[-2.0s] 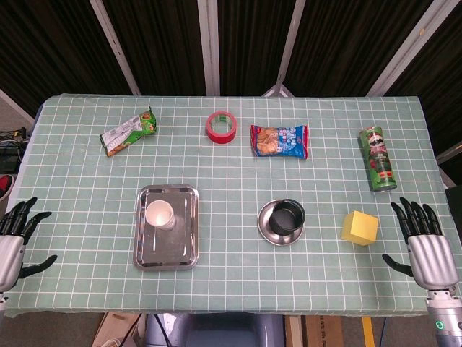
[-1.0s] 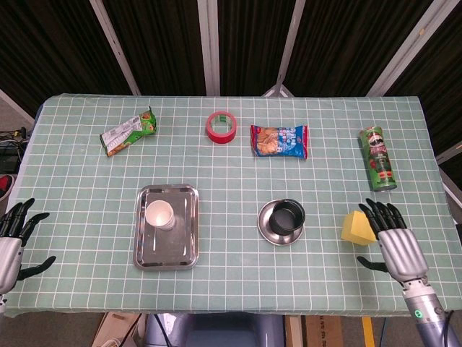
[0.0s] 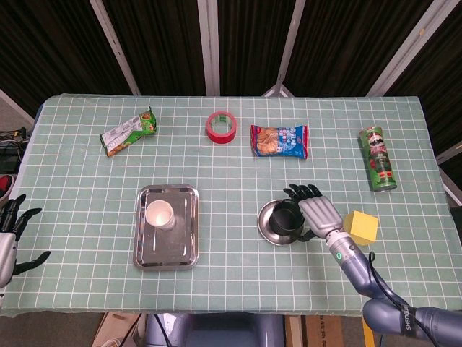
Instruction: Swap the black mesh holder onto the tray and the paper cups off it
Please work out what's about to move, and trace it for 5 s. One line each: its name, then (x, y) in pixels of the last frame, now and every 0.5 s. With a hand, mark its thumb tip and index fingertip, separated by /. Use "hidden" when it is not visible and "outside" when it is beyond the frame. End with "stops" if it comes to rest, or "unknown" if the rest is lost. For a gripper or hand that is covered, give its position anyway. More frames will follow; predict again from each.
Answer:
black mesh holder: (287, 217) (285, 218) (266, 205) (240, 203) (234, 204) stops
white paper cup: (160, 215) (160, 215) (160, 215) (160, 215) (160, 215) (160, 215) (160, 215) (160, 215) (160, 215) (160, 218) (191, 231)
left robot hand: (50, 252)/(42, 210) (50, 252)/(42, 210) (44, 249)/(32, 207) (45, 249)/(34, 206) (42, 248)/(30, 205) (68, 247)/(65, 202) (122, 241)/(131, 195) (166, 235)/(182, 194) (163, 235)/(178, 200) (162, 231)/(172, 204) (193, 244)/(205, 220)
right robot hand: (297, 238)/(284, 190) (295, 234)/(282, 198) (278, 220)/(263, 184) (250, 217)/(234, 182) (248, 217)/(231, 172) (318, 239)/(313, 186) (374, 273)/(380, 219) (382, 270)/(393, 216) (383, 267)/(398, 214) (380, 266)/(395, 213) (385, 265)/(402, 211)

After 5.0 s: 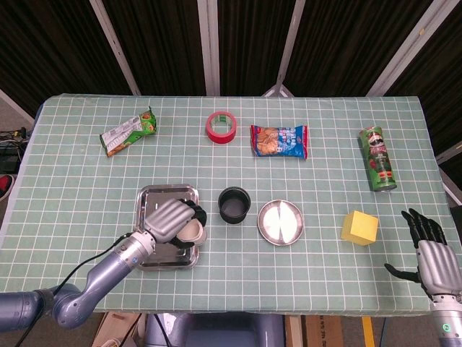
black mesh holder: (234, 205) (234, 204) (234, 203) (235, 203) (235, 204) (235, 204) (235, 204) (230, 205) (203, 196) (157, 213) (157, 219)
white paper cup: (191, 231) (224, 246) (231, 247) stops
left robot hand: (193, 244)/(205, 220) (223, 261)/(240, 237) (227, 263)/(250, 235) (229, 257)/(253, 227) (233, 233)/(253, 197) (233, 224)/(252, 187) (236, 226)/(254, 192) (227, 220)/(247, 194) (200, 211)/(221, 182) (151, 228)/(173, 197) (154, 236)/(177, 200)
right robot hand: (385, 265)/(402, 211) (389, 264)/(408, 211) (393, 263)/(413, 211) (395, 265)/(415, 212) (393, 265)/(413, 212) stops

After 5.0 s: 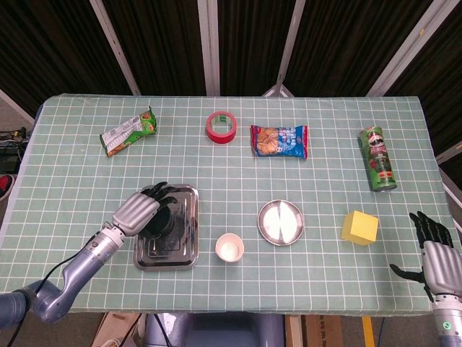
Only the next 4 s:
white paper cup: (230, 247) (230, 247) (230, 247) (230, 247) (230, 247) (230, 249) (233, 245) (267, 223) (287, 215)
left robot hand: (154, 236)/(177, 200) (133, 233)/(141, 191) (77, 252)/(73, 210) (75, 250)/(70, 208) (70, 247)/(63, 205) stops
right robot hand: (390, 265)/(409, 213) (378, 270)/(391, 215) (285, 278)/(263, 228) (244, 280)/(216, 234) (231, 272)/(205, 231) (234, 266)/(212, 232) (236, 261)/(220, 230) (267, 239)/(257, 207) (286, 231)/(277, 199)

